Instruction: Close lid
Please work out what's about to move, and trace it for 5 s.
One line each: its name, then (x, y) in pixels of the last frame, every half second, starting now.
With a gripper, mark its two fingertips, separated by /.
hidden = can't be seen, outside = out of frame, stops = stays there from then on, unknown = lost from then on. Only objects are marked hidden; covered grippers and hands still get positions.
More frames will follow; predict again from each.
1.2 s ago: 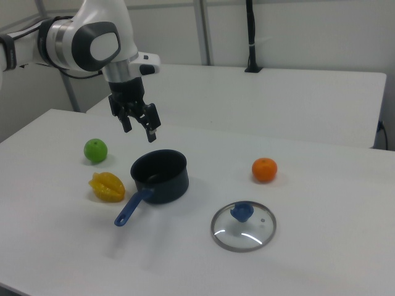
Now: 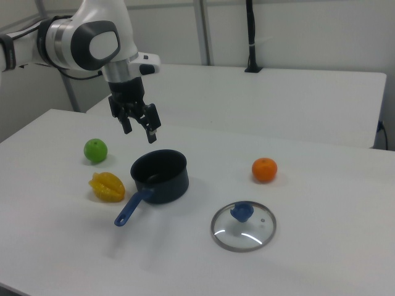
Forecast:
glass lid with blue knob: (244, 226) (244, 226) (244, 226) (244, 226) (244, 226) (244, 226) (244, 226) (244, 226) (245, 225) (244, 219) (232, 199)
black robot gripper: (128, 133)/(152, 142) (128, 132)/(153, 141) (129, 130)/(154, 140) (139, 134)/(165, 144) (155, 140)/(181, 150) (181, 164)/(207, 174) (207, 189)/(234, 198) (229, 210)/(257, 220) (232, 212)/(255, 220) (232, 207)/(253, 214) (220, 186)/(241, 193)

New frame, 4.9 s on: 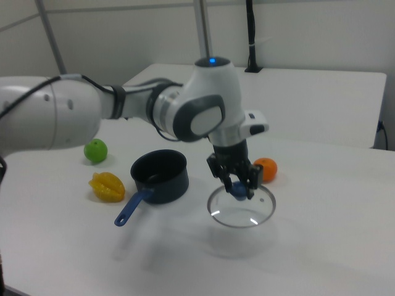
glass lid with blue knob: (241, 204) (210, 186) (178, 167) (157, 156) (158, 158) (160, 161) stops
black robot gripper: (229, 191)/(250, 199) (198, 174)/(218, 180) (168, 156)/(185, 161) (147, 145)/(163, 149) (148, 149)/(164, 152) (149, 152)/(164, 156) (149, 151)/(165, 155) (145, 145)/(166, 149) (140, 140)/(164, 145) (130, 136)/(155, 144) (124, 134)/(149, 143)

